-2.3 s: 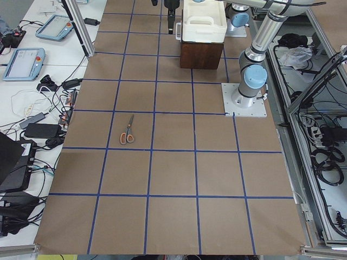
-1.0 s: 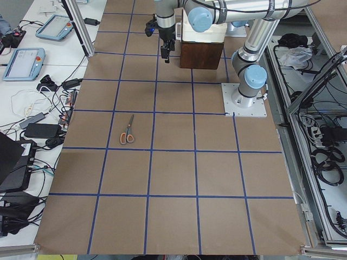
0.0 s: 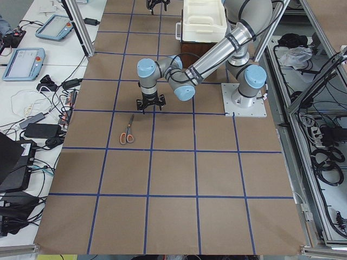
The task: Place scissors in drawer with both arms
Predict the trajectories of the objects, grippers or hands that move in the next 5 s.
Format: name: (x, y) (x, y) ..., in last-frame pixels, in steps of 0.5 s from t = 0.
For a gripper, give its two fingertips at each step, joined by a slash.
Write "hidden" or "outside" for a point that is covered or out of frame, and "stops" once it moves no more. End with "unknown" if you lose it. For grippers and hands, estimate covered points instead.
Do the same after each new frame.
orange-handled scissors: (128, 132) (128, 132) (128, 132) (128, 132) (129, 132) (130, 132) (131, 132) (131, 132) (132, 132) (132, 132) (135, 123)
robot's left gripper: (145, 113)/(160, 110) (132, 119)/(148, 121) (126, 125)/(141, 128) (127, 127)/(141, 130) (126, 129)/(140, 131) (128, 130)/(138, 131) (128, 130)/(137, 131) (128, 129)/(137, 130) (130, 129)/(137, 130) (131, 129)/(136, 129) (134, 121)/(139, 121)
robot's right gripper: (153, 15)/(165, 12) (157, 25)/(170, 22) (161, 32)/(173, 29) (164, 34)/(176, 29) (166, 34)/(177, 30) (167, 35)/(178, 30) (167, 36)/(179, 31) (168, 38)/(179, 33) stops

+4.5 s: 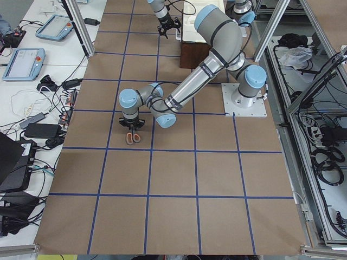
orange-handled scissors: (132, 132) (136, 123) (152, 94) (170, 62) (177, 44) (172, 41) (169, 41) stops
wooden drawer with white handle: (194, 34) (194, 34) (193, 34) (192, 34) (188, 34) (183, 34) (179, 34) (176, 34) (173, 34) (170, 35) (168, 35)
robot's left gripper: (131, 129)/(136, 129) (134, 119)/(139, 120) (147, 91)/(152, 90) (166, 61)/(172, 60) (173, 43)/(178, 42) (166, 39)/(172, 39) stops
robot's right gripper: (168, 39)/(180, 33) (168, 40)/(180, 35) (167, 41)/(178, 35) (165, 41)/(176, 36) (161, 41)/(172, 36) (156, 40)/(167, 35) (153, 39)/(164, 34) (149, 39)/(161, 35) (147, 39)/(158, 34) (144, 38)/(155, 34) (142, 39)/(153, 34)

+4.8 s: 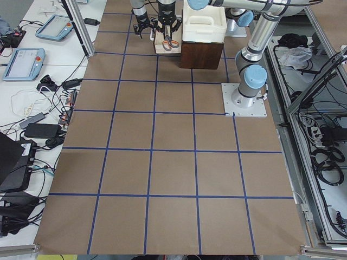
orange-handled scissors: (169, 41) (170, 40) (170, 40) (170, 40) (167, 37) (164, 34) (165, 32) (171, 30) (173, 33) (175, 36) (175, 36)
robot's left gripper: (165, 39)/(170, 39) (165, 39)/(171, 39) (165, 39)/(171, 39) (166, 39)/(171, 38) (164, 38)/(170, 37) (160, 34)/(165, 33) (164, 29)/(168, 29) (169, 29)/(173, 29) (172, 29)/(176, 28) (171, 28)/(180, 28) (166, 26)/(178, 25)
robot's right gripper: (142, 39)/(154, 34) (141, 39)/(152, 34) (140, 38)/(152, 33) (143, 30)/(155, 25) (145, 14)/(155, 7) outside outside outside outside stops

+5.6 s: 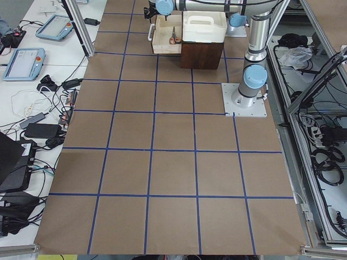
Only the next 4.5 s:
robot's left gripper: (152, 23)/(165, 20) (154, 30)/(168, 24) (157, 32)/(167, 24) (160, 32)/(162, 20) (162, 28)/(161, 17) stops

